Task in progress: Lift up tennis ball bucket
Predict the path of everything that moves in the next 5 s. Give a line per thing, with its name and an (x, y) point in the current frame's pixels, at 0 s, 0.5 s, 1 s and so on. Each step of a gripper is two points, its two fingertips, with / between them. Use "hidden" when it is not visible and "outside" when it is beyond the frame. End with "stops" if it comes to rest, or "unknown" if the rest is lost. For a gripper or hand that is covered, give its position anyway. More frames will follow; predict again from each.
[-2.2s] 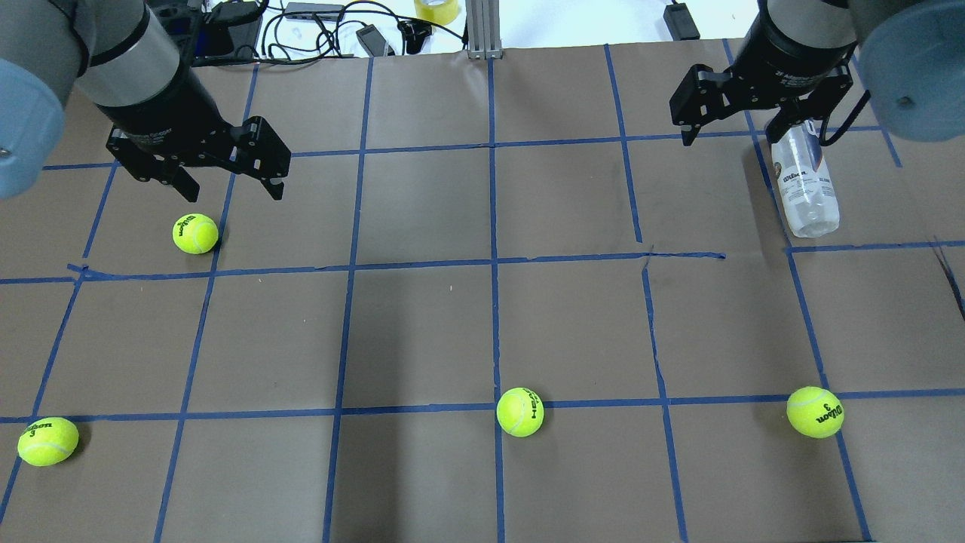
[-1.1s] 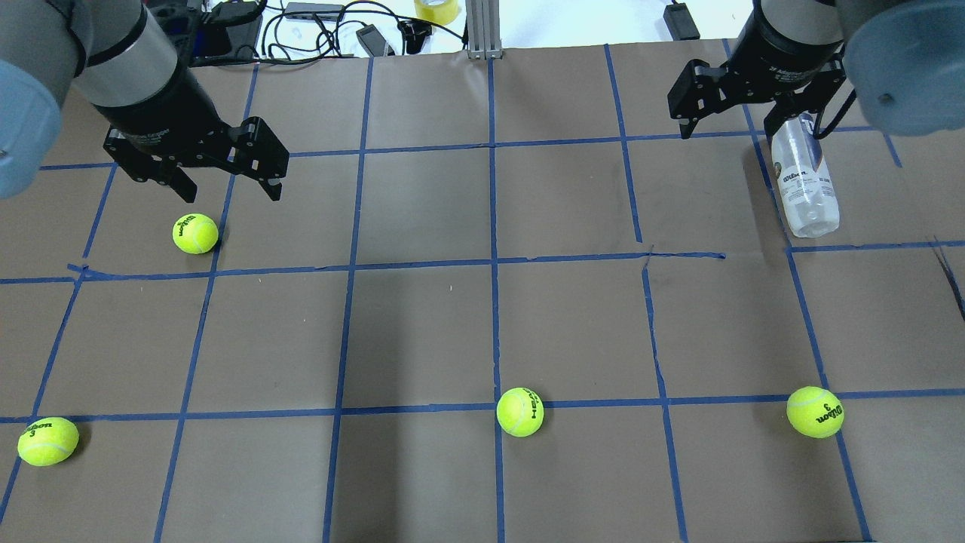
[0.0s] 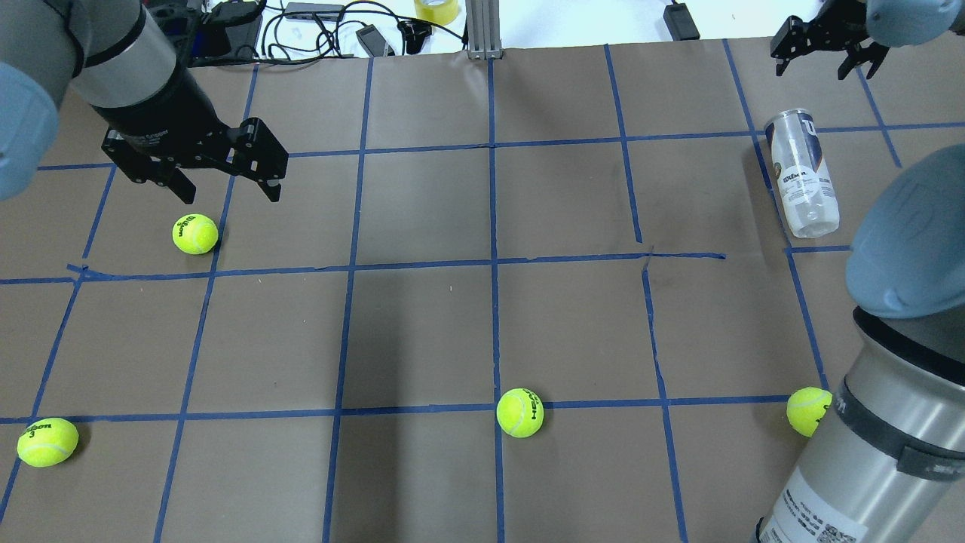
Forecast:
clear tennis ball can: (802, 173) (802, 173) (802, 173) (802, 173) (805, 171) (791, 164) (708, 163) (592, 191) (498, 218) (469, 239) (460, 248)
robot's left gripper: (196, 197)/(274, 195) (196, 198)/(274, 195) (196, 198)/(274, 195) (195, 198)/(274, 195) (195, 197)/(274, 195) (195, 197)/(274, 195) (168, 187)/(249, 182) (69, 176)/(152, 162) outside/(76, 158) outside/(67, 160) outside/(69, 167)
robot's right gripper: (783, 70)/(841, 73) (781, 90)/(837, 91) (764, 114)/(815, 113) (764, 128)/(815, 126) (765, 135)/(811, 134) (760, 118)/(801, 116) (643, 119)/(683, 105) (505, 178)/(534, 144) (431, 228)/(441, 186) (405, 259)/(408, 216) (404, 268)/(407, 227)

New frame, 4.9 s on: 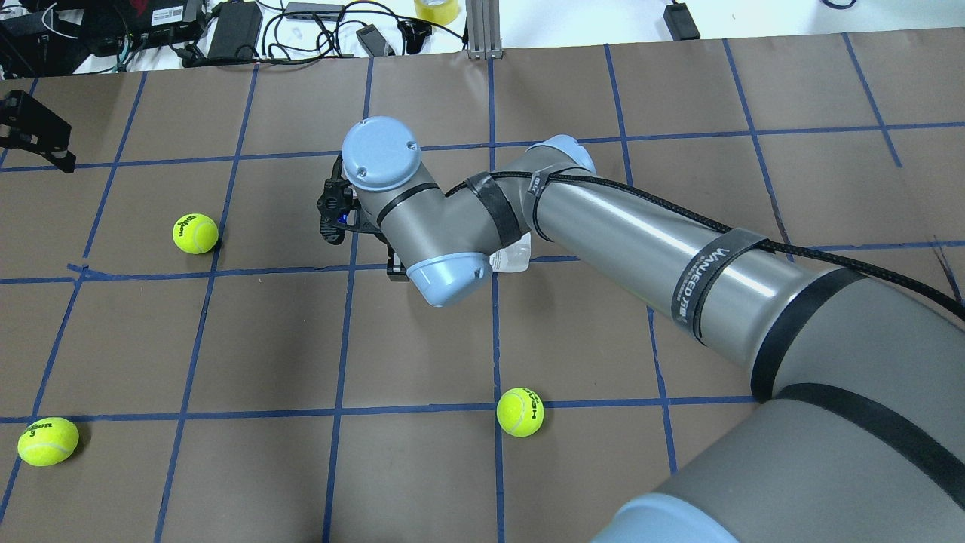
clear tennis ball can: (461, 247) (457, 249) (454, 247) (454, 247) (454, 247) (454, 247) (454, 247) (454, 247) (451, 240) (435, 202) (419, 164)
robot's left gripper: outside/(67, 165) outside/(77, 172) outside/(79, 171) (48, 178)/(123, 168) (209, 170)/(258, 148) (313, 191)/(352, 166) (359, 214)/(392, 185) (381, 237)/(411, 207) (397, 250)/(429, 221) (409, 239)/(425, 217) (402, 159)/(405, 155)
robot's right gripper: (404, 268)/(407, 227) (401, 268)/(405, 220) (421, 235)/(429, 183) (519, 174)/(543, 123) (631, 155)/(687, 118) (657, 138)/(733, 118) (676, 125)/(758, 110) (691, 120)/(776, 104) (705, 113)/(794, 102) stops

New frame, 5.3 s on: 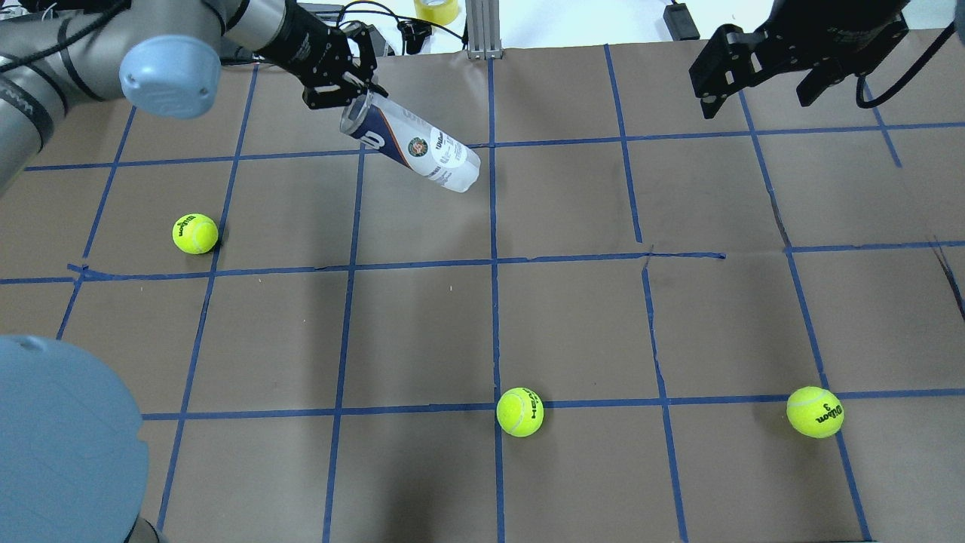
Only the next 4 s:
clear tennis ball can: (410, 142) (376, 134) (380, 151) stops
robot's left gripper: (381, 99)/(383, 96) (374, 88)/(378, 88) (395, 116)/(398, 117) (407, 117)/(410, 118) (399, 122)/(421, 127) (367, 96)/(428, 108) (272, 73)/(344, 74) (190, 112)/(265, 104) (155, 159)/(230, 149)
robot's right gripper: (708, 110)/(796, 99) (710, 110)/(798, 99) (711, 111)/(799, 100) (710, 113)/(798, 102) (710, 117)/(797, 106) (707, 111)/(795, 101) (698, 77)/(784, 67) stops

